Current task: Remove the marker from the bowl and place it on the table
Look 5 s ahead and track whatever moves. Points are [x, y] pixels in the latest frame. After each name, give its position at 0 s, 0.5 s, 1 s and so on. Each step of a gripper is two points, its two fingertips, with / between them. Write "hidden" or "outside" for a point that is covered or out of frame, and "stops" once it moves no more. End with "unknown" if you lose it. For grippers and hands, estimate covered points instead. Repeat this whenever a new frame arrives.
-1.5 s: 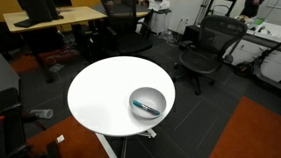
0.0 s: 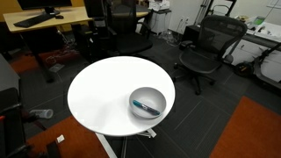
gripper: [107, 37]/[110, 24] [131, 52]/[135, 36] [141, 68]/[146, 51] [141, 83]/[148, 67] [142, 95]/[150, 80] [146, 102]/[154, 87] [147, 110]/[155, 96] [147, 113]/[154, 99] [146, 115]/[153, 102] [149, 112]/[151, 107] [149, 110]/[151, 107]

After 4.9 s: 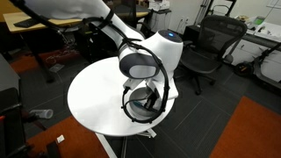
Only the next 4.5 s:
teal marker: [147, 108] [153, 94] [150, 65] [133, 45] [126, 53] [127, 66] [129, 71] [126, 73] [124, 75] [121, 73]
gripper: [149, 110]/[151, 108] [156, 98]/[158, 95] [156, 64]/[156, 62] [139, 44]/[137, 42] [130, 52]/[127, 51] [133, 64]/[131, 63] [134, 70]/[132, 69] [131, 72]/[129, 71] [129, 73]/[126, 71] [142, 61]/[133, 57]

